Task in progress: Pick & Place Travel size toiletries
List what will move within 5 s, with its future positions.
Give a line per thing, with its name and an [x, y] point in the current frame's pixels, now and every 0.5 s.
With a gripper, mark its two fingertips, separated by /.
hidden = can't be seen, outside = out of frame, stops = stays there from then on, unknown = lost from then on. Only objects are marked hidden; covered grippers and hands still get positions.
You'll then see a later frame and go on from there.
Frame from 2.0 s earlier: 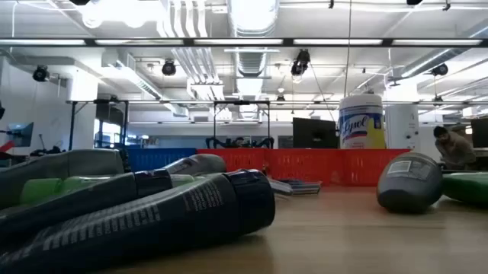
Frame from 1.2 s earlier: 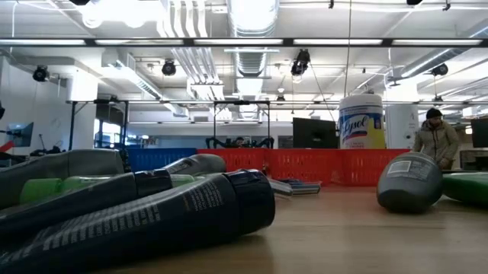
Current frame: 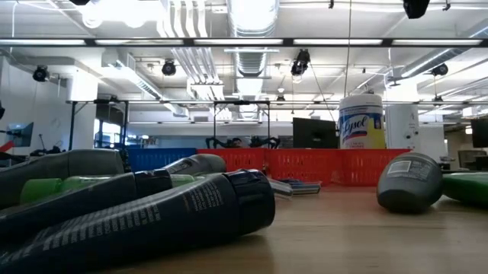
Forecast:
small green bottle: [471, 187] [471, 187] [471, 187] [471, 187] [471, 186] [449, 172] [397, 139] [374, 126] hidden hidden hidden
robot's right gripper: outside outside [383, 53]/[437, 81] [467, 128]/outside outside [462, 151]/[482, 156] [356, 110]/[368, 114] [350, 136]/[371, 141] [353, 81]/[358, 98] [441, 116]/[378, 121] [459, 185]/[377, 175]

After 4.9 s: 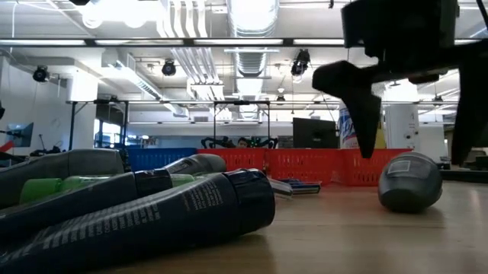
gray toiletry bottle: [410, 182] [377, 165] [309, 105] [292, 122] [291, 129] [291, 129] [298, 167] stops
robot's left gripper: outside outside outside outside outside outside outside outside [124, 77]/[125, 74] [85, 129]/[110, 118] [52, 165]/[101, 151]
robot's right gripper: [452, 166]/[369, 159] [422, 187]/[381, 181] [296, 81]/[307, 92] [277, 130]/[295, 138] [276, 132]/[295, 139] [274, 130]/[293, 139] [285, 148]/[314, 158] [272, 122]/[306, 135] [311, 95]/[339, 105] [344, 77]/[368, 90] [358, 97]/[380, 108]

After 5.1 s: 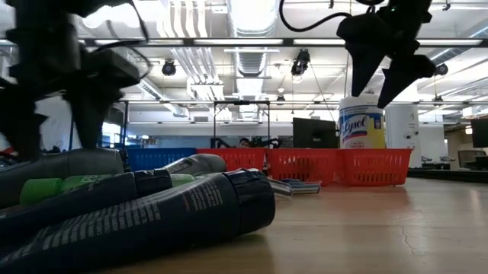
gray toiletry bottle: [55, 167] [55, 167] [87, 157] [155, 126] [202, 88] [221, 73] [230, 83] [286, 115] [306, 155] [308, 163] [308, 163]
robot's left gripper: [32, 171]/[88, 158] outside/[63, 207] [43, 205]/[64, 204] [142, 116]/[148, 112] [194, 95]/[196, 90] [201, 92]/[203, 87] [201, 93]/[205, 88] [161, 113]/[166, 109] [117, 131]/[113, 121] outside outside
robot's right gripper: [355, 96]/[378, 107] [349, 94]/[373, 106] [339, 77]/[361, 101] [285, 35]/[308, 79] [228, 31]/[252, 79] [221, 49]/[241, 86] [228, 61]/[241, 83] [293, 94]/[307, 98] [298, 126]/[318, 125] [296, 117]/[321, 118] [297, 117]/[321, 118]

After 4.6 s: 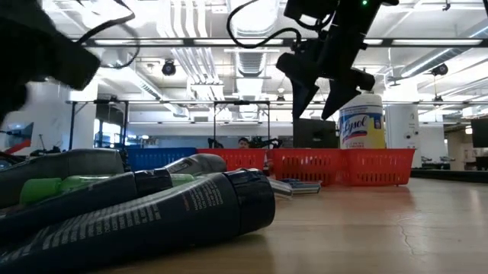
gray toiletry bottle: [61, 176] [61, 176] [61, 176] [61, 176] [61, 176] [61, 176] [61, 176] [61, 176] [86, 143] [110, 109] [155, 83]
blue disposable razor: hidden hidden hidden [44, 141] [143, 142] hidden hidden hidden hidden hidden hidden
small green bottle: [95, 192] [95, 192] [95, 192] [95, 192] [95, 192] [95, 192] [95, 192] [95, 192] [99, 191] [103, 190] [107, 190]
robot's left gripper: outside outside outside [73, 136]/[76, 135] [175, 128]/[177, 127] [181, 160]/[183, 160] [177, 148]/[192, 141] [135, 64]/[120, 35] [86, 158]/[23, 138] [72, 197]/[43, 201] [184, 100]/[193, 83]
robot's right gripper: [296, 117]/[322, 118] [297, 117]/[321, 118] [300, 117]/[320, 118] [301, 98]/[317, 102] [301, 93]/[320, 98] [301, 94]/[321, 99] [303, 95]/[321, 99] [303, 96]/[323, 101] [305, 100]/[325, 104] [311, 106]/[328, 108] [302, 83]/[317, 93]

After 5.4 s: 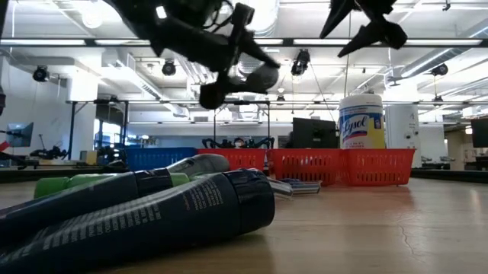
gray toiletry bottle: [256, 81] [273, 30] [277, 7] [276, 2] [275, 1] [282, 17] [307, 91] [316, 131] [315, 150] stops
robot's left gripper: [269, 87]/[278, 66] [283, 34]/[288, 10] [289, 9]/outside [291, 3]/outside [292, 1]/outside [283, 28]/outside [235, 57]/[245, 9] [203, 51]/[212, 6] [189, 73]/[197, 32] [179, 63]/[183, 15] [173, 119]/[188, 83]
robot's right gripper: [322, 40]/[338, 57] [311, 17]/[324, 46] outside/[297, 14] outside/[279, 7] outside/[280, 2] outside/[284, 14] [319, 82]/[334, 94] [299, 137]/[317, 146] [295, 122]/[320, 132] [290, 102]/[317, 115] [347, 114]/[373, 128]

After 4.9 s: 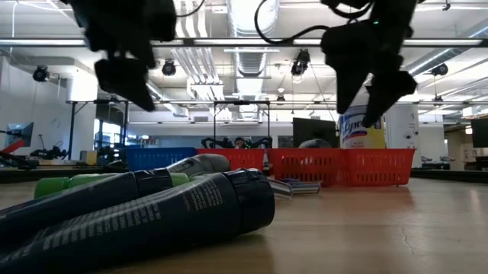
gray toiletry bottle: [194, 169] [194, 169] [194, 170] [218, 107] [246, 56] [257, 57] [269, 53] [278, 46] [280, 51] [285, 72] [286, 103]
small green bottle: [107, 190] [107, 190] [80, 191] [69, 191] stops
robot's left gripper: [157, 109]/[161, 70] [175, 171]/[197, 162] [165, 195]/[189, 197] [200, 145]/[209, 142] [243, 75]/[252, 64] [246, 84]/[257, 72] [271, 62]/[285, 42] [273, 62]/[286, 43] [273, 64]/[286, 45] [246, 89]/[272, 62] [190, 84]/[204, 64]
robot's right gripper: [340, 113]/[364, 126] [355, 109]/[381, 125] [358, 109]/[381, 123] [318, 51]/[341, 90] [281, 16]/[301, 65] [274, 26]/[295, 68] [271, 15]/[291, 55] [265, 27]/[285, 62] [269, 39]/[281, 58] [285, 73]/[299, 86] [275, 119]/[291, 130]

